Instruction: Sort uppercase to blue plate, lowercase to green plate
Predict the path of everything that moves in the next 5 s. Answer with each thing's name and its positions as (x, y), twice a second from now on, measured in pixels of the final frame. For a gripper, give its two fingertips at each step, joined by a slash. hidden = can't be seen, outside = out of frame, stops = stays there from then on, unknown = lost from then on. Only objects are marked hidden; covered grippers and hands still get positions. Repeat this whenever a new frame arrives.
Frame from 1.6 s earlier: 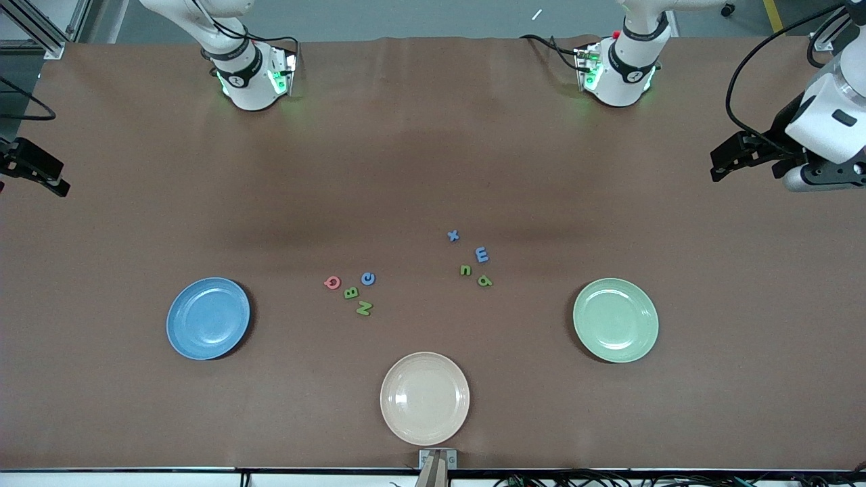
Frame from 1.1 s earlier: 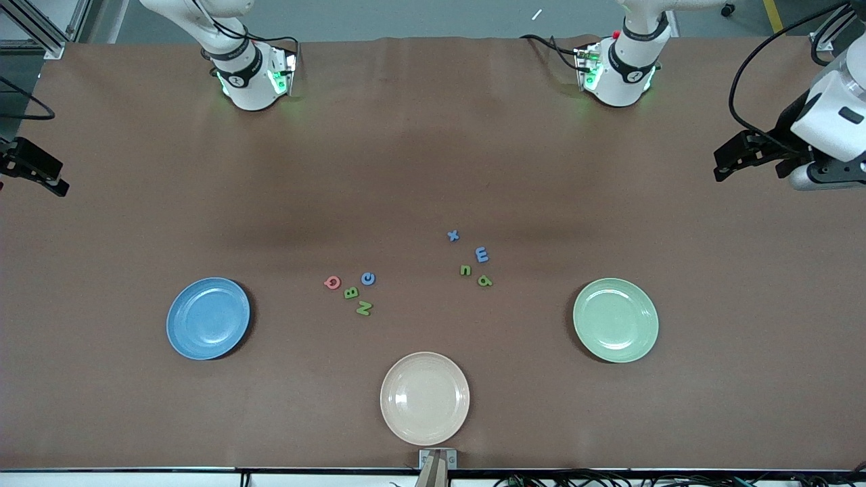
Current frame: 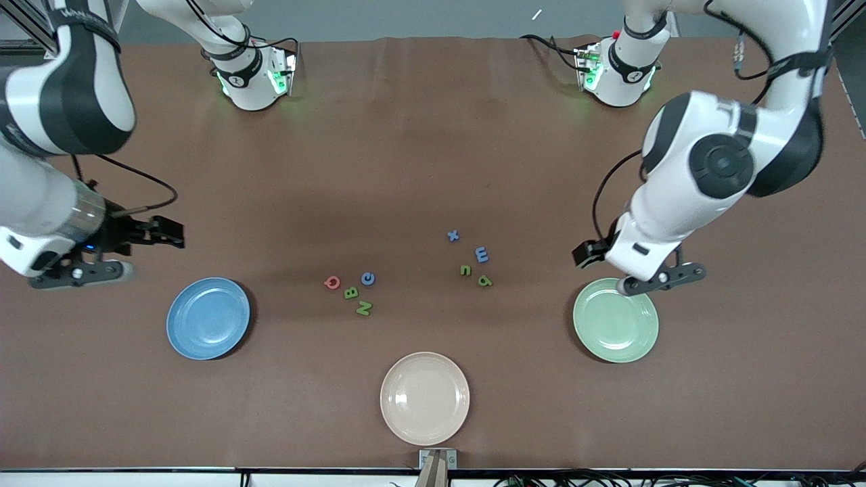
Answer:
robot's left gripper: (584, 263)/(628, 254) (522, 289)/(554, 273) (488, 289)/(510, 274) (481, 284)/(500, 272) (480, 286)/(496, 276) (478, 283)/(492, 275) (485, 289)/(493, 283) (552, 318)/(561, 312) (620, 318)/(629, 311) (605, 320)/(631, 301) (542, 294)/(565, 278)
robot's right gripper: (131, 250)/(180, 243) (246, 261)/(286, 262) (328, 264)/(365, 271) (355, 261)/(389, 270) (355, 270)/(385, 279) (357, 273)/(380, 279) (363, 274)/(375, 278) (322, 290)/(334, 293) (206, 309)/(219, 308) (188, 312)/(203, 310) (197, 317)/(228, 313)

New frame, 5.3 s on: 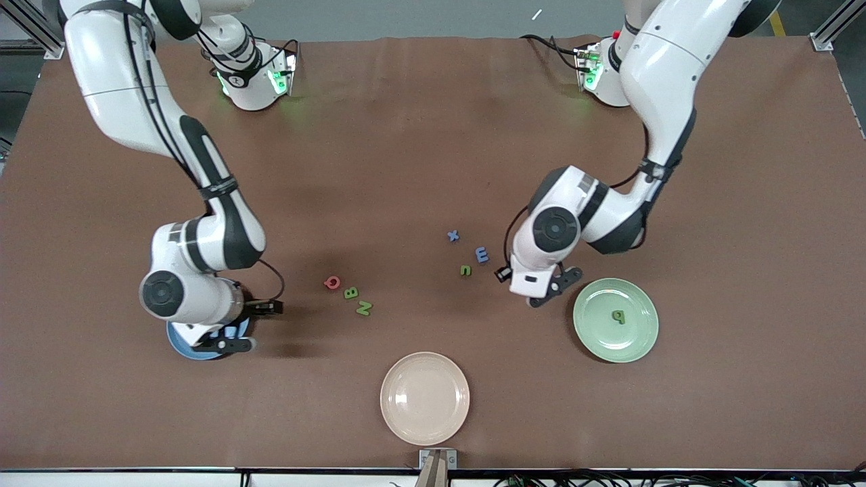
red letter Q: (333, 283) (333, 283) hidden hidden hidden hidden hidden (225, 335) stops
blue letter m: (482, 254) (482, 254) hidden hidden hidden hidden (616, 329) hidden hidden (616, 329) (616, 329)
robot's left gripper: (506, 274)/(526, 260) (478, 261)/(495, 251) (473, 258)/(490, 249) (477, 259)/(486, 254) (507, 295)/(517, 291) (589, 325)/(599, 321) (606, 329)/(627, 321) (553, 320)/(587, 306) (477, 279)/(509, 273) (467, 267)/(490, 266) (459, 269)/(479, 270)
robot's right gripper: (249, 310)/(279, 310) (305, 286)/(334, 291) (313, 280)/(340, 285) (318, 279)/(343, 285) (324, 280)/(338, 284) (276, 304)/(292, 307) (204, 322)/(220, 321) (203, 326)/(231, 323) (255, 315)/(284, 316) (325, 298)/(353, 303) (333, 292)/(359, 297)

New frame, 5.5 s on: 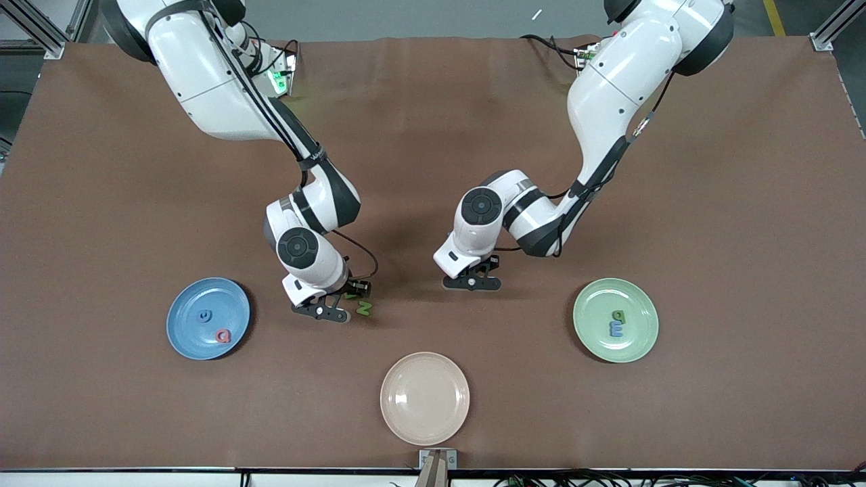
green letter B: (350, 292) (346, 296) hidden hidden hidden (227, 307) stops
robot's left gripper: (462, 272)/(472, 272) (493, 294)/(503, 294) (561, 326)/(571, 325) (589, 330)/(599, 328) (586, 320)/(618, 312) (524, 283)/(555, 272) (467, 253)/(492, 244) (448, 240)/(468, 231) (446, 244)/(465, 236) stops
robot's right gripper: (338, 289)/(362, 294) (344, 291)/(357, 293) (297, 309)/(311, 311) (208, 317)/(222, 316) (211, 305)/(225, 303) (210, 318)/(245, 313) (282, 324)/(317, 327) (338, 313)/(372, 317) (348, 309)/(378, 312) (356, 312)/(369, 313) (311, 325)/(324, 326)

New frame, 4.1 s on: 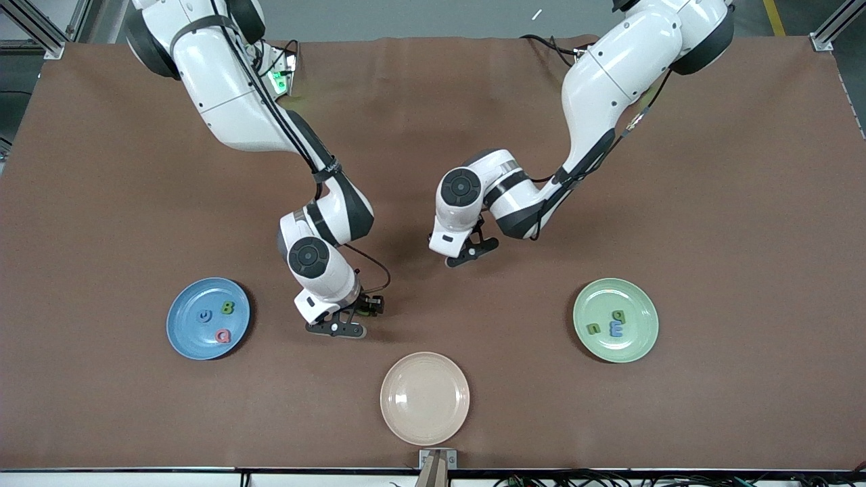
green letter N: (364, 308) hidden hidden hidden hidden hidden (219, 322) stops
robot's left gripper: (445, 243)/(463, 235) (445, 242)/(462, 235) (446, 242)/(460, 235) (450, 244)/(458, 240) (474, 287)/(482, 283) (563, 327)/(572, 323) (615, 330)/(624, 326) (614, 322)/(652, 312) (700, 295)/(748, 287) (726, 260)/(781, 249) (715, 245)/(771, 234)
robot's right gripper: (350, 310)/(376, 312) (354, 314)/(367, 315) (290, 330)/(304, 331) (212, 343)/(226, 340) (208, 334)/(223, 330) (174, 350)/(213, 342) (90, 315)/(139, 309) (51, 243)/(105, 239) (32, 236)/(87, 233) (34, 222)/(90, 219) (20, 207)/(78, 204)

